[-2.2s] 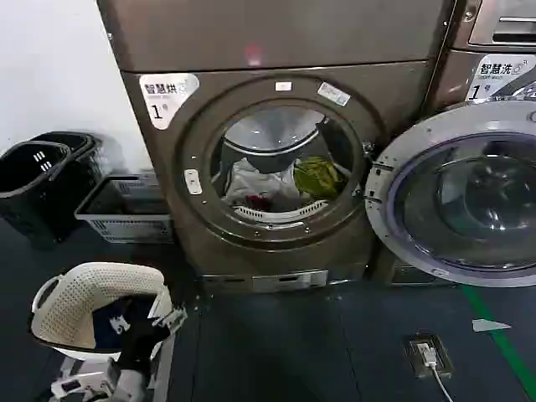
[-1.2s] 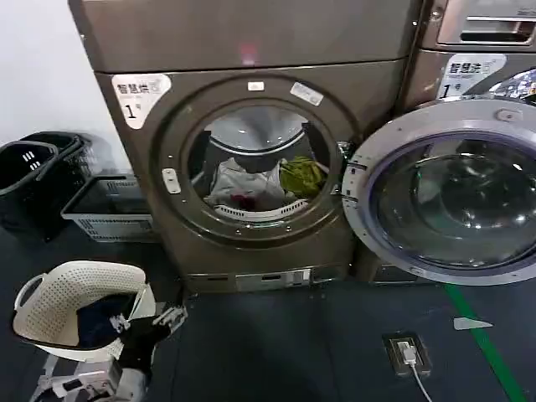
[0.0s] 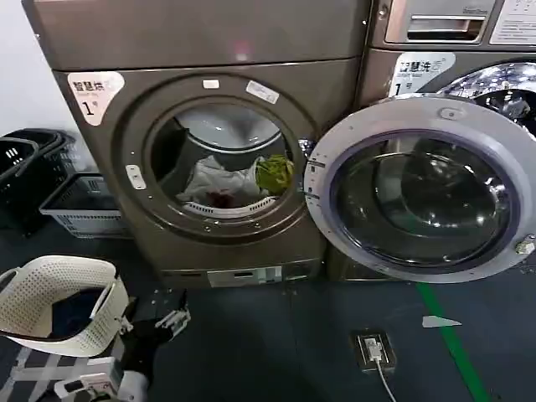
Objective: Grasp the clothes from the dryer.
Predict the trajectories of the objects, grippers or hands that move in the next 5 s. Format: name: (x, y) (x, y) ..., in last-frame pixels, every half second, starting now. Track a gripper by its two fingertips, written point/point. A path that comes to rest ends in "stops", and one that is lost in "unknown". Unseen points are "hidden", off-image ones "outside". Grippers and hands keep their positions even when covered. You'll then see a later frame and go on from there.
light grey garment: (222, 182) (208, 182) (206, 186) (200, 195) (196, 204) (195, 209) stops
robot's left gripper: (144, 294)/(180, 290) (144, 293)/(181, 289) (144, 292)/(181, 288) (144, 292)/(181, 288) (145, 291)/(182, 288) (146, 290)/(183, 287) (153, 276)/(188, 274) (161, 241)/(194, 239) (171, 213)/(201, 212) (181, 189)/(208, 187) (186, 170)/(212, 169)

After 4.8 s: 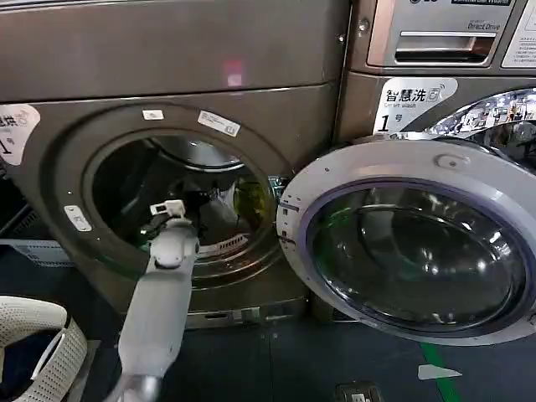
light grey garment: (197, 212) (197, 212) (197, 212) (197, 212) (197, 212) (197, 212) (197, 212) (198, 213) (200, 214) (207, 213) (221, 209)
robot's left gripper: (185, 178)/(211, 177) (188, 159)/(213, 158) (205, 156)/(228, 160) (232, 173)/(249, 187) (216, 199)/(226, 218) (200, 215)/(206, 235) (201, 226)/(205, 246) (202, 237)/(202, 237) (204, 235)/(204, 235) (214, 218)/(214, 218) (236, 189)/(236, 189)

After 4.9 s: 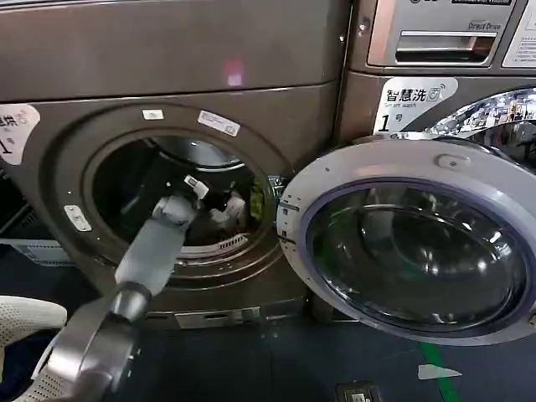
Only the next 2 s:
light grey garment: (219, 213) (228, 196) (218, 190) (208, 189) (205, 190)
robot's left gripper: (233, 196)/(233, 196) (231, 161)/(231, 161) (198, 149)/(198, 149) (187, 153)/(187, 153) (182, 158)/(182, 158)

